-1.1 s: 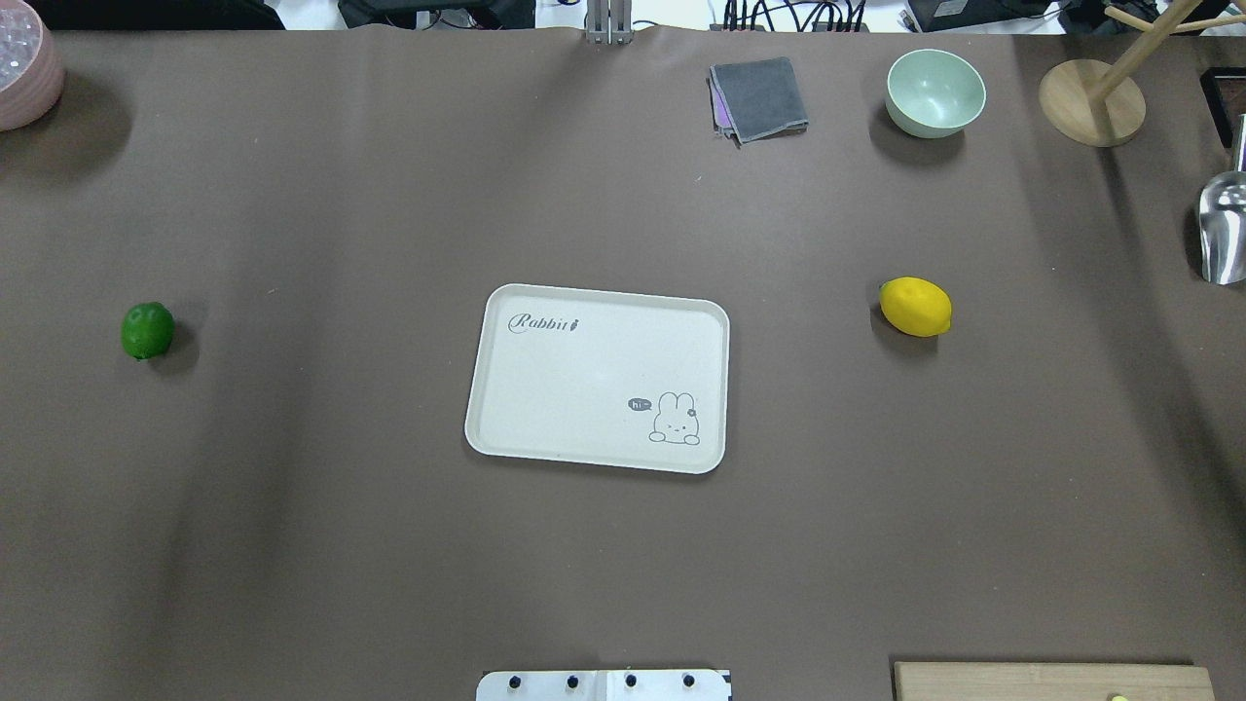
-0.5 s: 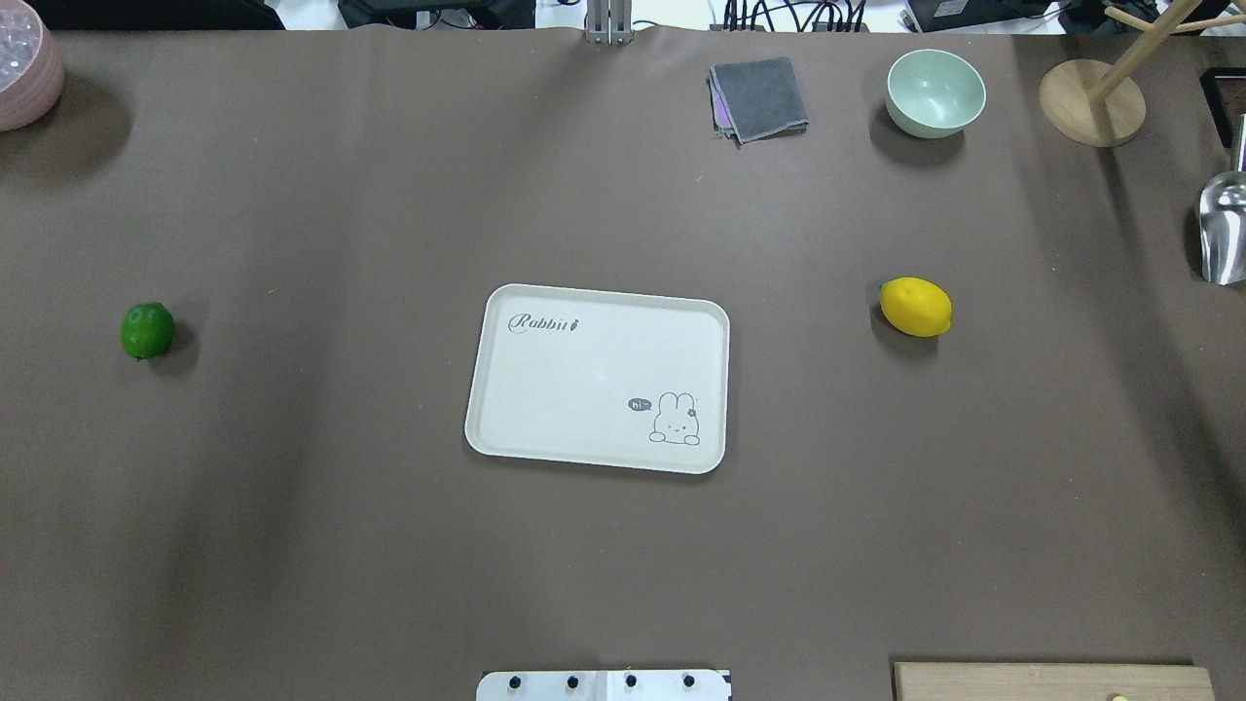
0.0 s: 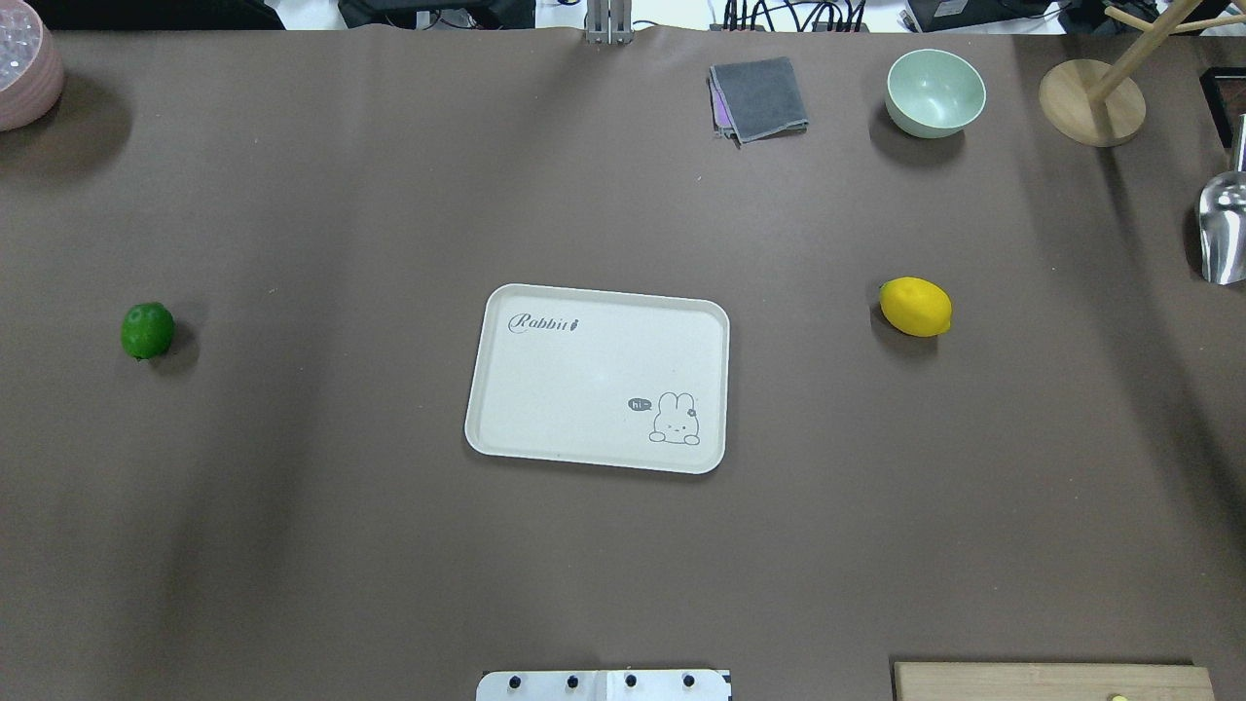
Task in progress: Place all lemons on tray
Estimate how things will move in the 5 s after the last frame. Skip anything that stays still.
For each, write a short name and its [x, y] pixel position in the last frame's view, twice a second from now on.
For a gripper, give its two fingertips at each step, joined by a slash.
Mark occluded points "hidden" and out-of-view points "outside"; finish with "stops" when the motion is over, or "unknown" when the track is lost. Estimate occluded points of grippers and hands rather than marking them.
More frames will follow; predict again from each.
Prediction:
green lime: [148, 331] [148, 331] [148, 331] [148, 331] [148, 331] [148, 331] [148, 331] [150, 332] [153, 333] [208, 332] [302, 331]
yellow lemon: [915, 306] [915, 306] [915, 306] [915, 306] [915, 306] [915, 306] [915, 306] [916, 307] [917, 307] [894, 295] [855, 274]
robot's left gripper: outside outside outside outside outside/[55, 296] [59, 318]/[133, 312] [99, 331]/[171, 330] [97, 338]/[168, 338] [119, 334]/[183, 335] [141, 335]/[180, 334] [209, 293]/[248, 291]
robot's right gripper: outside outside [1159, 253]/[1235, 252] [1026, 255]/[1099, 252] [941, 275]/[1006, 265] [904, 300]/[963, 286] [889, 306]/[946, 292] [883, 307]/[939, 292] [880, 315]/[935, 300] [878, 317]/[923, 304] [851, 288]/[895, 275]

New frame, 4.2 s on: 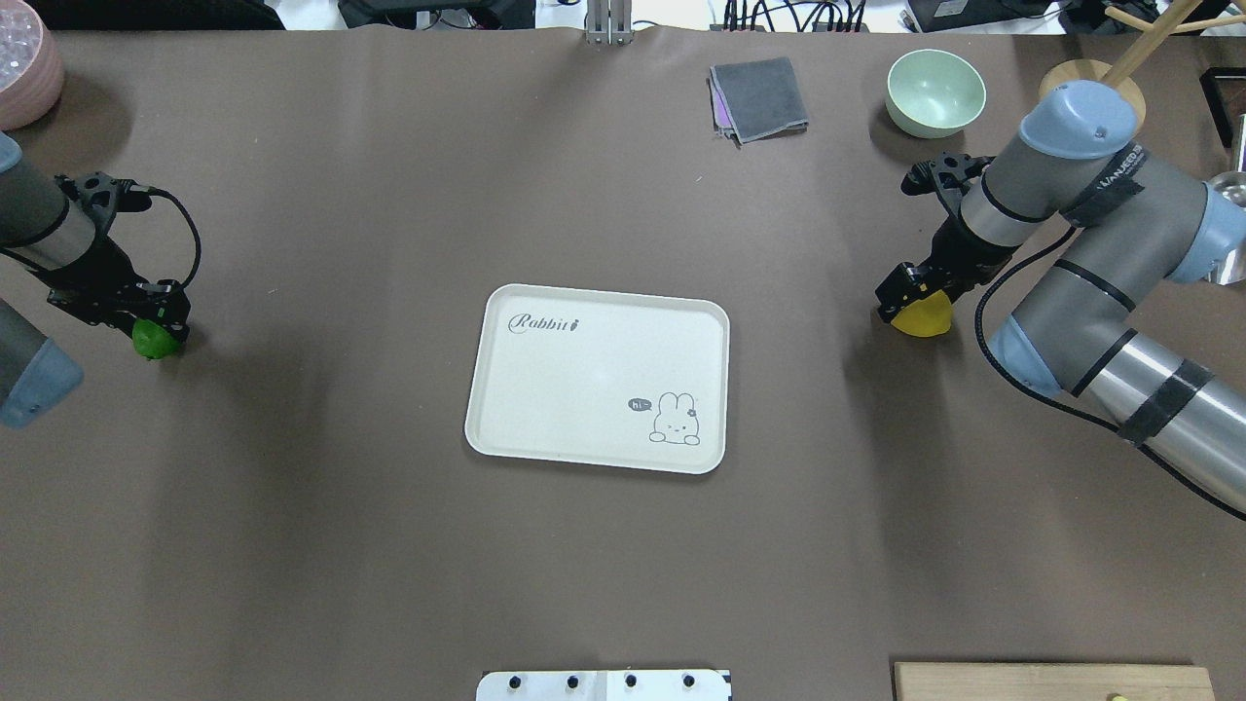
green lime: [154, 333] [248, 332] [341, 330] [436, 330] [546, 366] stops
yellow lemon: [917, 308] [878, 286] [839, 265] [799, 244] [725, 301] [694, 327] [685, 342] stops
robot's left gripper: [134, 336]/[179, 337] [149, 322]/[188, 321] [295, 299]/[332, 299] [465, 340]/[501, 344] [534, 367]/[570, 369] [525, 371]/[576, 373] [505, 347]/[571, 345] [395, 271]/[474, 267] [93, 154]/[186, 180] outside outside
robot's right gripper: [879, 317]/[934, 302] [872, 311]/[916, 298] [824, 268]/[868, 254] [747, 274]/[788, 253] [706, 320]/[740, 292] [672, 352]/[704, 320] [665, 350]/[703, 313] [722, 273]/[765, 239] [869, 266]/[915, 239] [1013, 265]/[1069, 250] [1129, 237]/[1195, 234]

